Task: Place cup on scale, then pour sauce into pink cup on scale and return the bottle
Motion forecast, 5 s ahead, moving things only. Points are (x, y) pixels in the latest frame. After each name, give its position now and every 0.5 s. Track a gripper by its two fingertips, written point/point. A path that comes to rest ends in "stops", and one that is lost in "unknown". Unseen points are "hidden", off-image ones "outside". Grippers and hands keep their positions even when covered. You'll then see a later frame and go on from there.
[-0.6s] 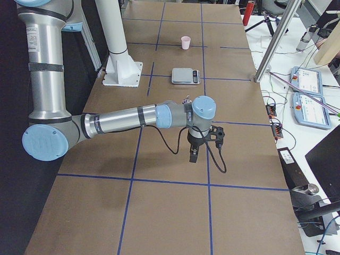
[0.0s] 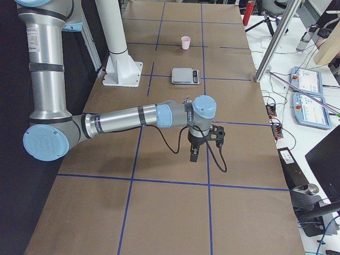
pink cup: (185, 43) (185, 43) (185, 43) (185, 43) (185, 43) (185, 43) (186, 43) (191, 44) (191, 51) (189, 59) (188, 63)
robot's left gripper: outside outside (194, 19)/(192, 23) (190, 30)/(188, 34) (190, 36)/(188, 40) (187, 39)/(185, 42) (186, 41)/(185, 43) (191, 42)/(191, 42) (191, 49)/(191, 49) (187, 63)/(187, 63) (185, 66)/(185, 66)
robot's right gripper: (194, 144)/(193, 160) (193, 134)/(192, 151) (194, 128)/(195, 144) (193, 128)/(194, 144) (192, 129)/(193, 145) (192, 129)/(193, 145) (192, 129)/(193, 145) (192, 129)/(193, 145) (193, 129)/(194, 145) (194, 123)/(197, 139) (192, 118)/(195, 133)

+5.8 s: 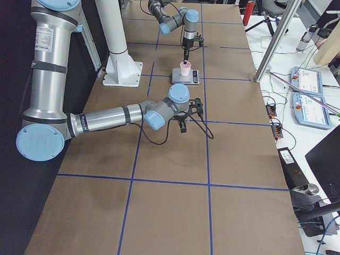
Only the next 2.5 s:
robot's left gripper: (185, 64)/(185, 66) (188, 53)/(187, 55) (198, 38)/(198, 40) (205, 31)/(203, 33) (207, 28)/(206, 30) (207, 27)/(206, 30)
robot's right gripper: (181, 116)/(184, 131) (175, 108)/(177, 122) (173, 103)/(173, 116) (176, 104)/(175, 116) (177, 105)/(176, 116) (178, 107)/(177, 118)

